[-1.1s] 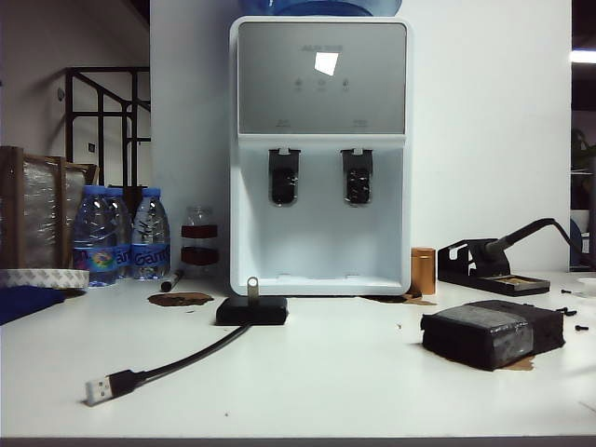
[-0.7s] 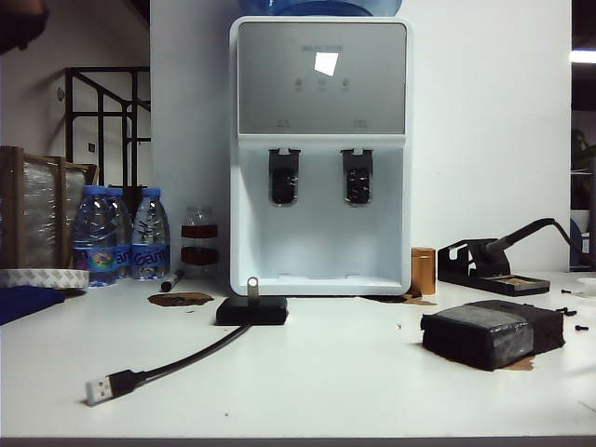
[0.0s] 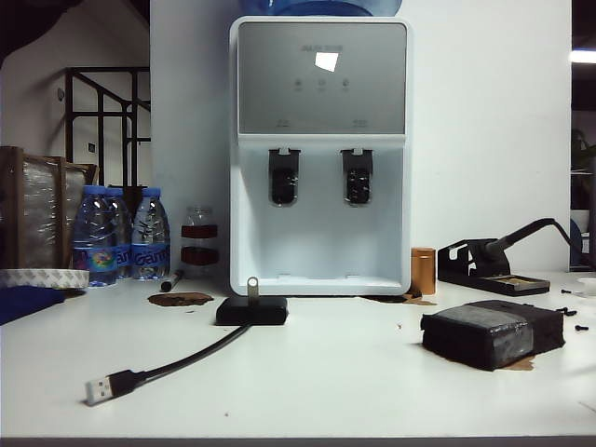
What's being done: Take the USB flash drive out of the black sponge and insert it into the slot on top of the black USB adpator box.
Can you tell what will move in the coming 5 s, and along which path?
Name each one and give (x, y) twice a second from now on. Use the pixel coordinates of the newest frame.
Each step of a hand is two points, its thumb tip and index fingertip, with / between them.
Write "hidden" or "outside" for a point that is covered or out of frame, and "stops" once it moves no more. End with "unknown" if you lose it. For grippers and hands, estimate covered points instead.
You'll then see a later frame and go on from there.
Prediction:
silver USB flash drive: (253, 291) (253, 291) (253, 291) (253, 291) (253, 291) (253, 291) (253, 291) (253, 291) (263, 258) (337, 259) (391, 276)
black taped sponge block: (493, 334) (493, 334) (493, 334) (479, 332) (432, 324) (418, 315) stops
human hand: outside outside outside (510, 333)/(422, 305) (446, 323)/(390, 299) (392, 269)/(370, 273) (269, 266)/(247, 257) (255, 281)/(254, 275) (262, 252)/(259, 252) (336, 249)/(330, 253) (387, 265)/(383, 270)

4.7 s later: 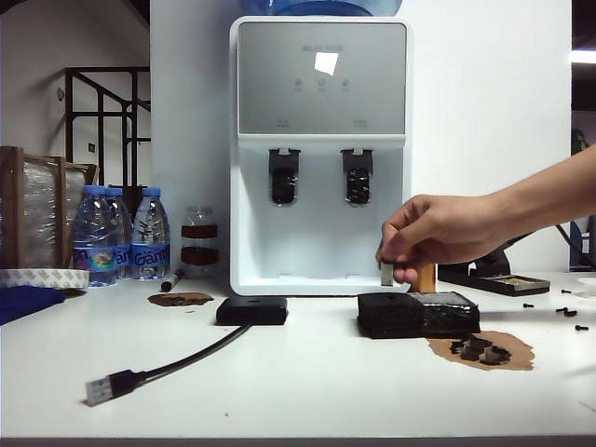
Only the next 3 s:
silver USB flash drive: (387, 271) (394, 280) (399, 288) stops
human hand: (386, 257)/(379, 263) (389, 270)/(387, 276) (393, 282)/(391, 282) (398, 289)/(386, 273) (401, 299)/(380, 268) (417, 311)/(388, 273) (426, 318)/(393, 277)

